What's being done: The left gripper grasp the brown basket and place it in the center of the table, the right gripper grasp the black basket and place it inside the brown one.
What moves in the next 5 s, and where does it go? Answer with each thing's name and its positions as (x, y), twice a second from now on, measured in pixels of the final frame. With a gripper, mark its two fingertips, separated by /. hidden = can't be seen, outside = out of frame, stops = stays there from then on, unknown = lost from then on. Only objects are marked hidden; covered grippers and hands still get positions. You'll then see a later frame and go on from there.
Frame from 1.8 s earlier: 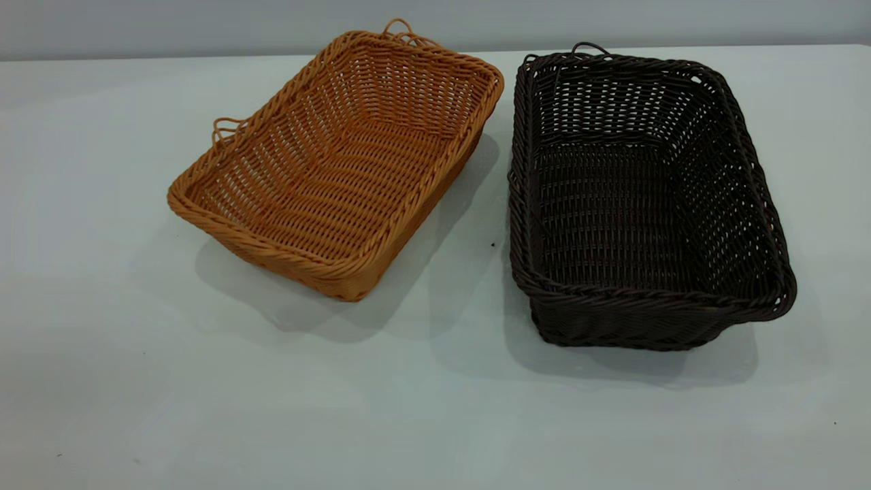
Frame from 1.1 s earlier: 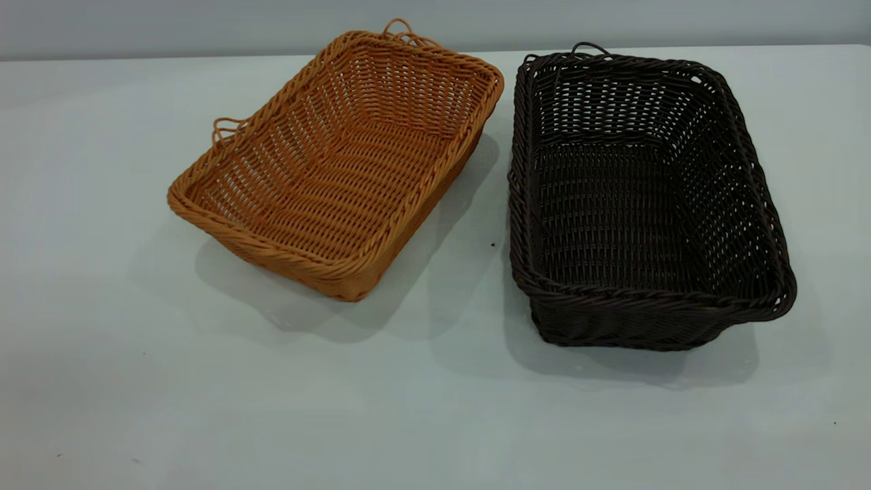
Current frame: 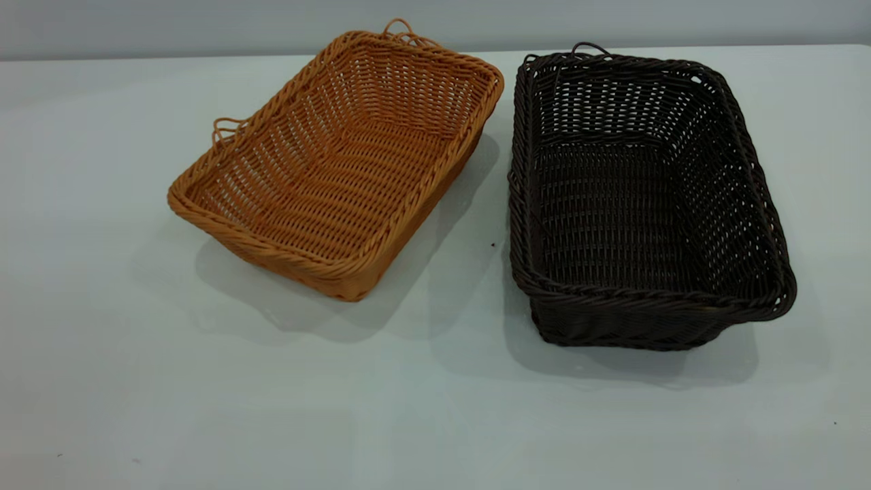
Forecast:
brown wicker basket: (338, 165) (338, 165) (338, 165) (338, 165) (338, 165) (320, 105) (311, 70) (304, 58) (325, 97) (408, 183) (435, 214)
black wicker basket: (645, 200) (645, 200) (645, 200) (645, 200) (645, 200) (645, 200) (639, 196) (658, 175) (747, 114) (803, 61) (764, 52)
robot's left gripper: outside outside outside (231, 73)/(275, 84) (285, 146)/(319, 157) (289, 85)/(304, 90) outside outside (302, 1)/(314, 10) (466, 131)/(469, 147) (474, 143)/(488, 176)
robot's right gripper: outside outside outside outside outside (687, 164)/(742, 240) (608, 258)/(651, 324) (627, 284)/(642, 307) outside outside outside

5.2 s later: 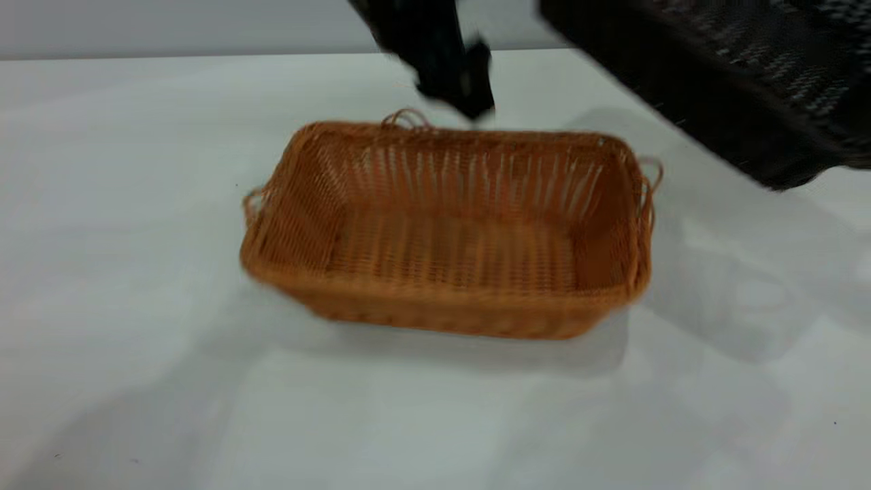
black wicker basket: (746, 48) (548, 87) (446, 136) (454, 176) (455, 184) stops
robot's left gripper: (457, 79)/(485, 114) outside outside outside outside outside outside outside outside outside outside
robot's right gripper: outside (730, 98)/(736, 105) (604, 150)/(611, 155) (612, 167)/(632, 177) (648, 69)/(702, 102) outside outside outside outside outside outside

